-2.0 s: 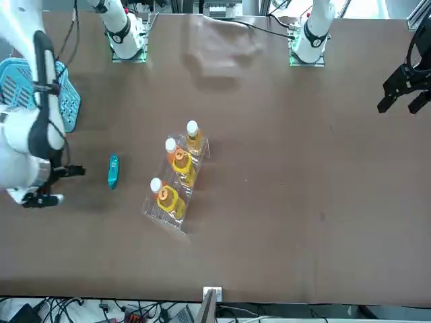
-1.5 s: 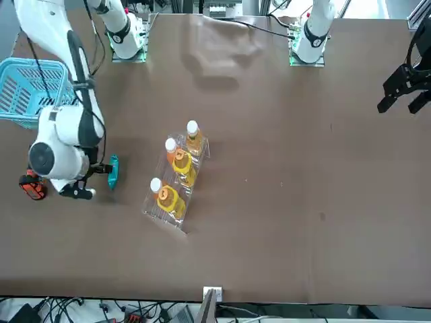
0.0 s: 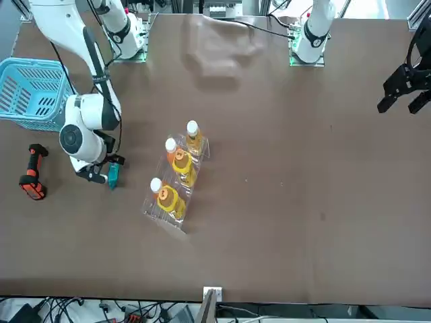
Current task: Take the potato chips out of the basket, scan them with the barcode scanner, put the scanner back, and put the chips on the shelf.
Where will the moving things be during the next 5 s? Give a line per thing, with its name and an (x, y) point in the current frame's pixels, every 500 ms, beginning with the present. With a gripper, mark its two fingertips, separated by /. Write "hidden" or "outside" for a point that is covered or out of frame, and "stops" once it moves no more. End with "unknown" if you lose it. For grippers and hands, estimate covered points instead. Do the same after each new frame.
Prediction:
teal potato chip bag: (113, 171) (113, 171) (113, 171) (113, 171) (113, 171) (112, 172) (111, 172) (111, 172) (111, 172) (124, 170) (138, 168)
left gripper: (124, 161)/(112, 160) (125, 163)/(110, 161) (125, 164)/(110, 162) (125, 165)/(109, 163) (124, 165)/(109, 163) (121, 165)/(108, 164) (118, 164)/(108, 164) (118, 163)/(108, 162) (118, 162)/(108, 161) (131, 163)/(122, 161) (144, 163)/(137, 161)

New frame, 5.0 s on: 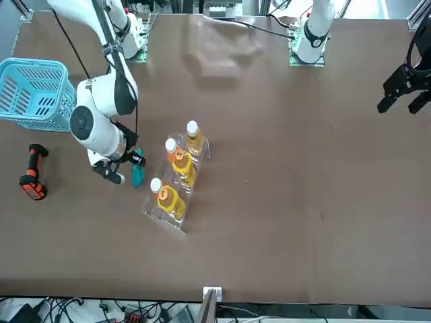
teal potato chip bag: (138, 168) (143, 171) (148, 176) (155, 171) (158, 168) stops
left gripper: (144, 163)/(137, 161) (149, 167)/(142, 165) (155, 170)/(148, 169) (159, 171)/(154, 173) (160, 170)/(158, 175) (162, 169)/(158, 176) (141, 167)/(138, 172) (120, 164)/(119, 168) (99, 148)/(97, 152) (77, 132)/(76, 136) (63, 122)/(61, 126)

